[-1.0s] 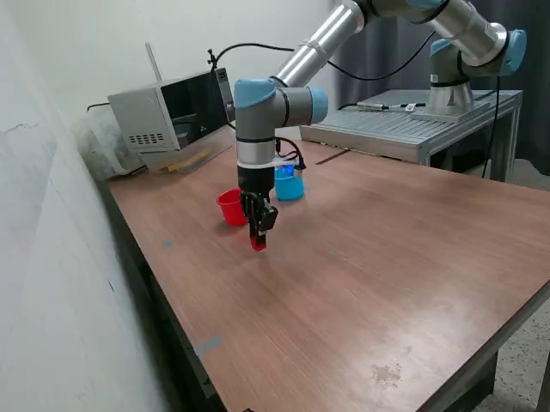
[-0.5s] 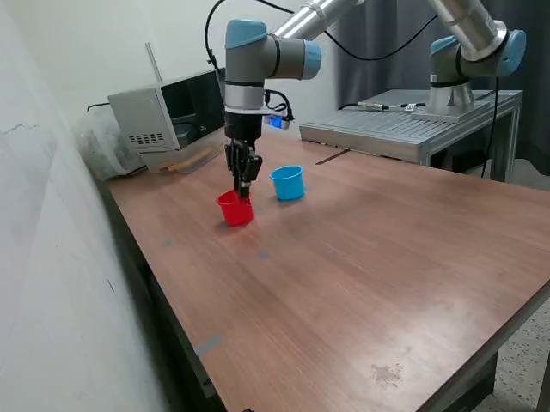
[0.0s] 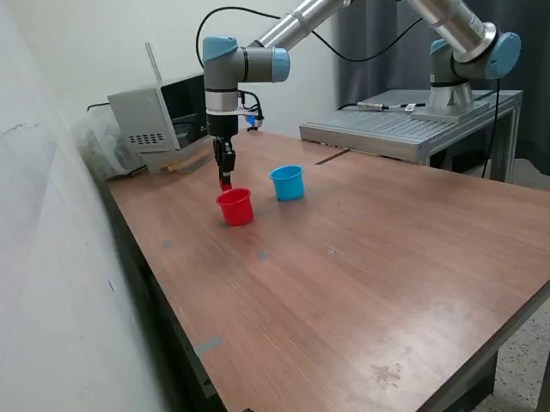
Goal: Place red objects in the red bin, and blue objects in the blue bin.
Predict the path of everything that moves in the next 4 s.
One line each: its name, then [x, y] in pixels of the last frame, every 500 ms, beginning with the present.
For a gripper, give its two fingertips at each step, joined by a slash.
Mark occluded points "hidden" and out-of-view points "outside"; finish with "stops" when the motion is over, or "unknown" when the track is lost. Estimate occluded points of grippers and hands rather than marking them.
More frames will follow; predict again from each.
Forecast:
gripper: [225, 183]/[225, 183] [230, 186]/[230, 186] [228, 176]/[236, 187] [246, 149]/[258, 158] [290, 83]/[312, 86] [342, 37]/[370, 35] [388, 18]/[420, 14] [415, 23]/[448, 20] [415, 24]/[448, 21]

